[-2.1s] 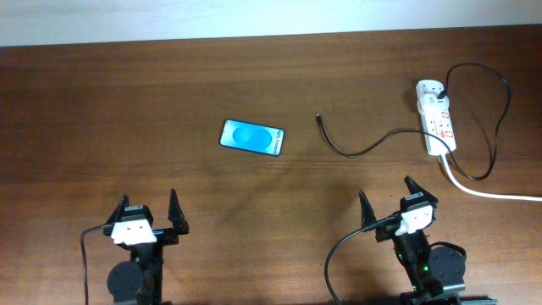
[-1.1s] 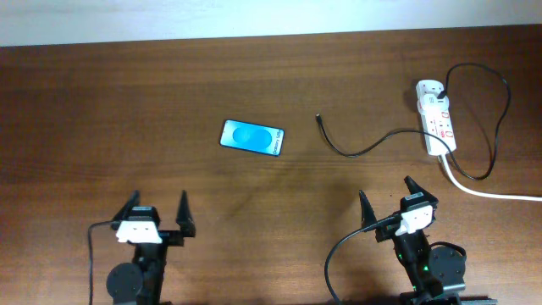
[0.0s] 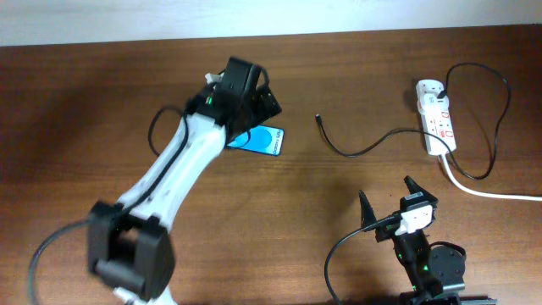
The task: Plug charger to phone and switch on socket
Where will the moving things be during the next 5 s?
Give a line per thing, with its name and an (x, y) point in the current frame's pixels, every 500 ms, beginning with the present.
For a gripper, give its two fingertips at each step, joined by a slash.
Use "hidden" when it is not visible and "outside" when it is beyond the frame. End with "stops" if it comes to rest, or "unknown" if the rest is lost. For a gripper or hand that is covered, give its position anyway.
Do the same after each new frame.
blue-screen smartphone: (252, 137) (252, 137) (253, 137) (254, 137) (251, 143) (251, 145) (250, 145) (250, 145) (251, 144) (255, 128) (254, 118)
robot's left gripper: (234, 127)/(269, 106) (244, 149)/(264, 121) (247, 154)/(263, 124) (251, 151)/(261, 119) (248, 165)/(259, 134) (244, 163)/(258, 134) (245, 160)/(260, 136) (246, 159)/(259, 137) (245, 157)/(261, 136) (247, 123)/(261, 96) (257, 132)/(266, 100)

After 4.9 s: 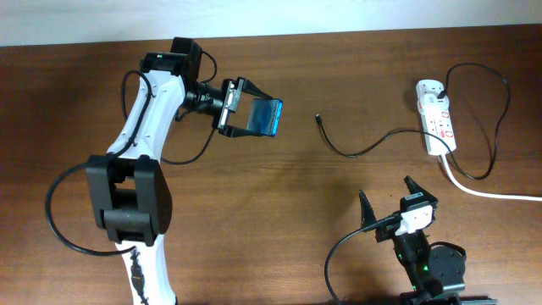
blue-screen smartphone: (257, 116) (246, 121) (245, 124) (259, 127) (275, 118) (275, 118) (279, 119) (286, 121) (316, 80) (277, 99) (250, 103)
robot's left gripper: (262, 131)/(270, 98) (244, 137)/(256, 107) (242, 140)/(255, 111) (251, 141)/(267, 115) (272, 133)/(285, 104) (272, 131)/(285, 103) (271, 131)/(284, 103) (273, 134)/(288, 100) (229, 147)/(262, 138) (253, 120)/(264, 114) (241, 98)/(242, 89)
robot's right gripper: (362, 191)/(405, 178) (362, 191)/(405, 178) (362, 190)/(405, 177) (342, 191)/(365, 189) (287, 137)/(311, 132) (276, 122)/(297, 121) (275, 120)/(287, 121) (281, 121)/(282, 121) (335, 80)/(335, 80) (286, 92)/(287, 93) (259, 99)/(259, 100)

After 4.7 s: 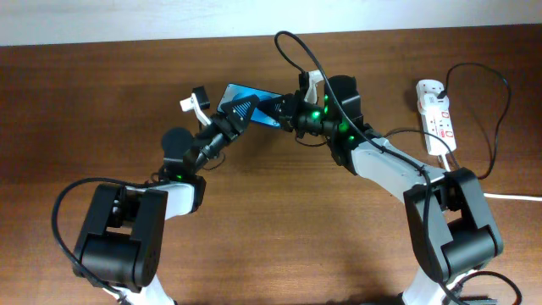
blue-screen smartphone: (254, 106) (247, 101) (240, 96) (231, 92) (236, 104) (238, 108) (238, 108) (247, 106) (261, 104) stops
black charger cable: (432, 135) (432, 135) (432, 135) (432, 135) (432, 135) (432, 136) (432, 137) (424, 142) (411, 148) (406, 150) (405, 150)
robot's left gripper: (249, 108)/(256, 99) (239, 95)/(238, 88) (232, 90)/(232, 89) (218, 79)/(218, 79) (236, 99)/(236, 98) (237, 98)/(237, 98) (237, 98)/(237, 98) (258, 111)/(258, 110) (258, 94)/(258, 93) stops
robot's right gripper: (260, 105)/(260, 106) (255, 99)/(256, 100) (245, 100)/(245, 100) (340, 100)/(361, 114) (324, 122)/(348, 121) (318, 121)/(331, 121) (318, 124)/(319, 124) (329, 134)/(329, 134) (293, 148)/(294, 148) (283, 142)/(284, 142) (279, 137)/(279, 137)

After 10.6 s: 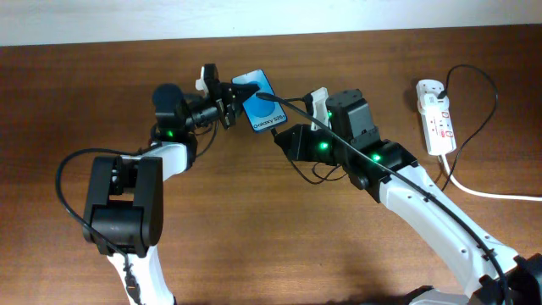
blue-screen smartphone: (259, 101) (260, 103) (269, 110) (274, 123) (271, 134) (269, 140) stops
black charger cable: (401, 151) (400, 154) (398, 160) (395, 167) (392, 173) stops
robot's left gripper: (258, 89)/(258, 88) (259, 91)/(259, 90) (262, 90)/(262, 90) (276, 105)/(276, 105) (274, 128)/(274, 127) (266, 128)/(271, 127) (209, 140)/(240, 129) (203, 149)/(240, 157) stops
robot's right gripper: (277, 139)/(278, 139) (275, 145)/(275, 145) (276, 144)/(276, 144) (281, 141)/(310, 139) (313, 144)/(344, 142) (313, 145)/(344, 143) (366, 133)/(400, 139) (433, 109)/(458, 123) (425, 97)/(456, 111) (419, 106)/(453, 109) (416, 112)/(449, 116)

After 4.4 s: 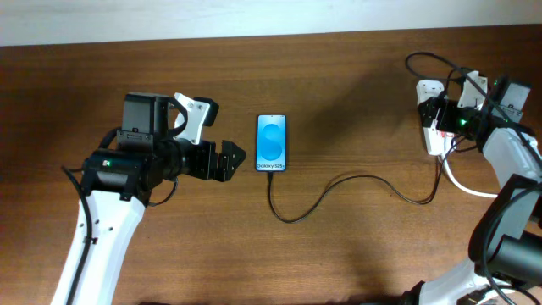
robot's right gripper: (419, 107)/(453, 111) (418, 109)/(452, 112) (410, 110)/(443, 113) (412, 108)/(445, 110) (411, 109)/(443, 112) (408, 110)/(441, 113) (404, 112)/(438, 115) (401, 112)/(435, 115) (412, 108)/(447, 112) stops

